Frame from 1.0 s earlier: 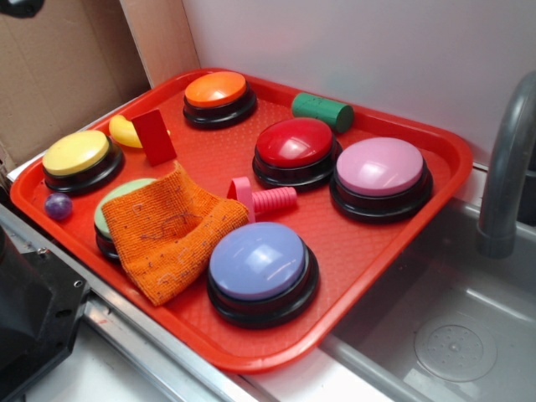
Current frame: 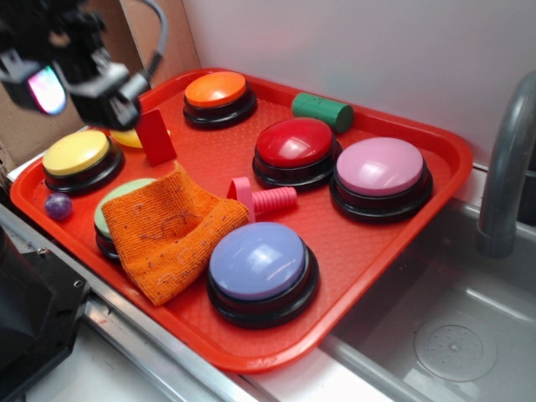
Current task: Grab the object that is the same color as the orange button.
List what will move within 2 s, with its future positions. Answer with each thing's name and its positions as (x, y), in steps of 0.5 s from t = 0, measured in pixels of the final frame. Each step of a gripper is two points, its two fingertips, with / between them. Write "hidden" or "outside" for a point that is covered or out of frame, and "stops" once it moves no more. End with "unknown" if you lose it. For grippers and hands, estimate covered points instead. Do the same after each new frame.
robot's right gripper: (57, 104)/(116, 113) (84, 195)/(158, 196) (95, 238)/(167, 227) (104, 253)/(172, 241) (121, 244)/(155, 237)

